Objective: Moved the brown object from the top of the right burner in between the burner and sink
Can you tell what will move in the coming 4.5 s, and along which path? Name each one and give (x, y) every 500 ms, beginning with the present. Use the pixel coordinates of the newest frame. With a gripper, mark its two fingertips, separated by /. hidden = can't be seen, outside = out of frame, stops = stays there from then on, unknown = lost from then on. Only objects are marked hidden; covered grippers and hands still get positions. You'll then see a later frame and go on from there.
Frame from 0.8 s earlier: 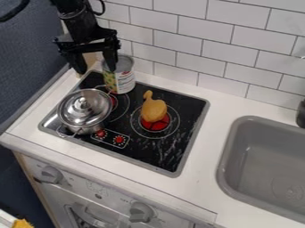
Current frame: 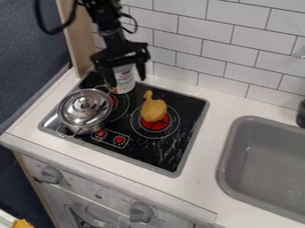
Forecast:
brown toy chicken drumstick: (153, 109) (152, 109) (155, 109) (160, 111) (165, 112) (178, 115) (187, 123) (189, 139) (191, 155) (193, 168)
black robot gripper: (112, 87)/(143, 80) (131, 94)/(160, 89) (144, 99)/(169, 96) (148, 103)/(167, 101) (157, 104)/(171, 103) (172, 105)/(187, 106) (182, 112)/(200, 114) (183, 127)/(207, 132) (185, 142)/(213, 149) (186, 154)/(219, 162)

